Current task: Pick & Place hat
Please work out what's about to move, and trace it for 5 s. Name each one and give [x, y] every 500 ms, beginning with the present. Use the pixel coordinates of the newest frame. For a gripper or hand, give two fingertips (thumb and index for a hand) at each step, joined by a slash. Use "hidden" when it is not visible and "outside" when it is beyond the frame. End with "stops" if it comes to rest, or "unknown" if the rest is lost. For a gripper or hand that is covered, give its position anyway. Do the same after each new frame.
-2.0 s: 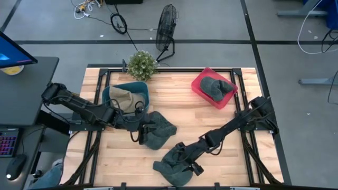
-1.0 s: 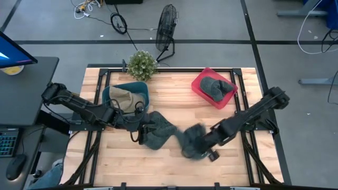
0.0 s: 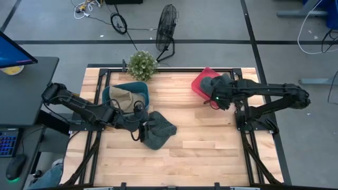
robot's right gripper: [224, 94]/[224, 94] [220, 95]/[219, 94] [219, 96]/[218, 93] [220, 93]/[219, 88] [220, 92]/[218, 86] [211, 87]/[211, 80] [197, 116]/[195, 108] [179, 140]/[176, 133] [166, 139]/[164, 132] [164, 136]/[162, 129] [164, 134]/[164, 133]

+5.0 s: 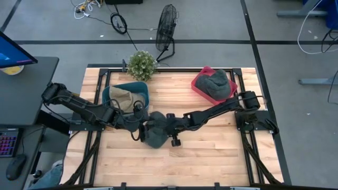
dark green cap: [158, 130] [181, 97] [207, 84] [216, 82] [215, 83] [215, 83] [215, 83] [215, 83] [215, 84] [215, 87] [215, 88]
human hand: outside outside outside outside outside outside [0, 182]/[1, 174] [0, 179]/[1, 170] [0, 171]/[5, 164] [1, 167]/[10, 161] [2, 167]/[12, 160]
robot's left gripper: [154, 120]/[156, 125] [154, 119]/[156, 124] [154, 118]/[156, 124] [154, 118]/[156, 124] [154, 117]/[156, 123] [154, 118]/[156, 123] [154, 118]/[156, 123] [154, 118]/[156, 123] [154, 117]/[156, 123] [153, 113]/[155, 118] [133, 99]/[136, 104]
robot's right gripper: [164, 134]/[164, 133] [187, 100]/[187, 100] [219, 78]/[220, 78] [214, 85]/[214, 85] [213, 89]/[214, 88] [212, 88]/[216, 86] [211, 82]/[217, 79] [216, 84]/[218, 83] [217, 92]/[217, 92] [217, 87]/[217, 87] [210, 94]/[210, 94]

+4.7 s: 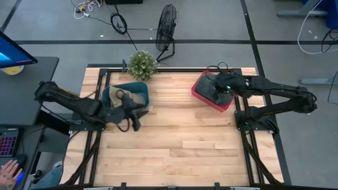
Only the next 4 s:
robot's left gripper: [147, 107]/[149, 112] [129, 100]/[132, 105] [135, 105]/[136, 109] [131, 104]/[131, 106] [131, 106]/[132, 108] stops
robot's right gripper: [213, 84]/[213, 84] [208, 103]/[208, 103] [214, 109]/[214, 109] [213, 112]/[213, 112] stops

